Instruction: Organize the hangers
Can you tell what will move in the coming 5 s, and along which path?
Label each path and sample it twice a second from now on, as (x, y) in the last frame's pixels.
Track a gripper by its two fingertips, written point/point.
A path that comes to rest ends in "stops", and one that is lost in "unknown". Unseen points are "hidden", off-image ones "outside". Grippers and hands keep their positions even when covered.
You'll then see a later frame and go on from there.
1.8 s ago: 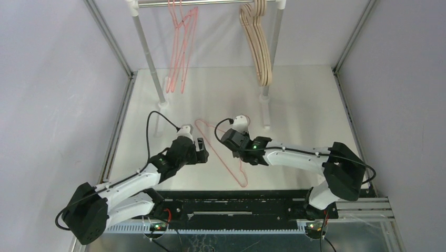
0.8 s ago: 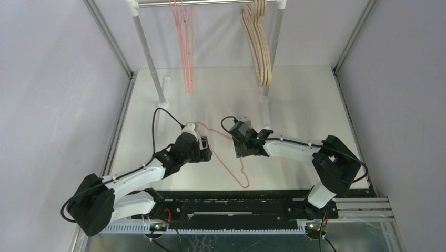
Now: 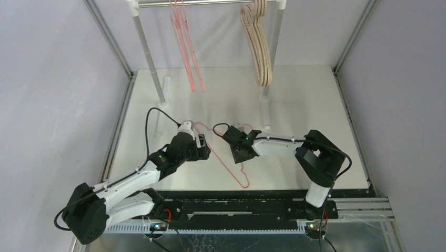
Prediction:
robot's left gripper: (193, 151)/(209, 150) (193, 151)/(209, 150) (193, 151)/(208, 150) (197, 153)/(212, 152) (207, 151)/(221, 151) (212, 152)/(222, 152) (224, 151)/(224, 151) (223, 151)/(223, 151) (221, 139)/(221, 139) stops
robot's right gripper: (237, 161)/(244, 158) (239, 160)/(241, 159) (240, 158)/(240, 158) (242, 158)/(242, 158) (242, 158)/(242, 158) (242, 156)/(242, 156) (242, 155)/(242, 155) (243, 155)/(243, 155) (241, 162)/(255, 159) (233, 164)/(246, 163) (225, 167)/(235, 169)

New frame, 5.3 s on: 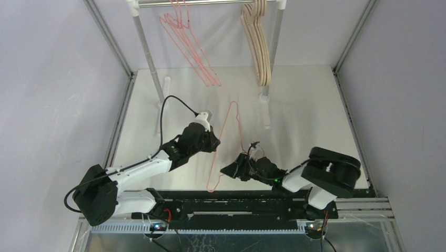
pink wire hanger: (230, 147) (228, 145) (235, 138) (232, 126) (232, 97) (227, 108) (236, 111) (233, 95) (220, 61) (208, 42) (220, 42)
robot's left gripper: (219, 141)/(219, 141) (218, 141)/(218, 141) (219, 140)/(219, 140) (221, 136)/(221, 136) (207, 146)/(210, 147) (204, 145)/(207, 146) (204, 146)/(207, 146) (204, 145)/(206, 146) (200, 145)/(203, 146) stops
robot's right gripper: (220, 170)/(228, 171) (217, 169)/(217, 169) (234, 164)/(234, 164) (253, 147)/(253, 147) (261, 118)/(261, 118) (262, 127)/(262, 127) (276, 133)/(276, 133) (271, 118)/(271, 118) (262, 85)/(262, 85) (247, 59)/(247, 59) (252, 56)/(252, 56)

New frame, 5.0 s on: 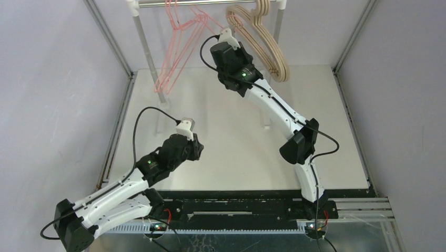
pink wire hanger: (221, 42) (228, 52) (231, 58) (233, 62) (233, 65) (231, 66) (231, 69) (241, 70) (253, 83) (249, 74) (244, 62)
robot's left gripper: (198, 145)/(202, 146) (208, 124)/(216, 126) (225, 117)/(237, 121) (236, 113)/(246, 118) (235, 109)/(244, 113) (243, 112)/(249, 116) (252, 112)/(252, 112) (258, 117)/(258, 117) (255, 131)/(255, 131) (251, 126)/(251, 126) (252, 114)/(252, 114)
robot's right gripper: (252, 57)/(252, 57) (252, 74)/(252, 74) (250, 83)/(250, 83) (246, 89)/(246, 89) (251, 96)/(251, 96) (248, 98)/(248, 98) (249, 99)/(249, 99) (249, 100)/(259, 98) (260, 106)/(281, 103) (290, 109)/(314, 109) (295, 110)/(320, 110)

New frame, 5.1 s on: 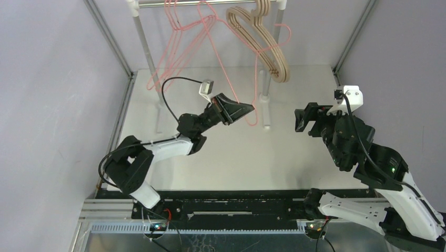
pink wire hanger: (243, 59) (246, 58) (243, 60) (240, 61) (239, 62) (239, 62) (238, 57) (233, 43) (228, 34) (232, 37) (236, 41)
robot's left gripper: (254, 106)/(254, 106) (257, 104)/(257, 104) (256, 106)/(256, 106) (253, 109)/(253, 109) (251, 111)/(251, 111) (252, 112)/(252, 112) (245, 125)/(242, 128) (239, 129)/(237, 133) (230, 136)/(231, 142) (225, 138)/(231, 145) (215, 136)/(228, 144)
robot's right gripper: (296, 109)/(321, 109) (303, 108)/(329, 109) (283, 113)/(306, 110) (248, 106)/(265, 100) (242, 102)/(250, 99) (244, 102)/(244, 102) (252, 95)/(252, 95) (240, 73)/(240, 73) (234, 60)/(234, 60) (229, 67)/(240, 65) (239, 91)/(260, 87)

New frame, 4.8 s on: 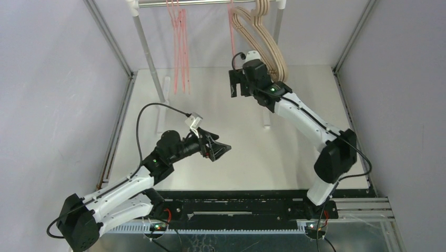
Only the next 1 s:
robot's left gripper: (219, 136)/(230, 146) (208, 135)/(223, 142) (205, 137)/(221, 144)
robot's right gripper: (233, 88)/(254, 84) (251, 113)/(272, 108) (261, 136)/(281, 134)

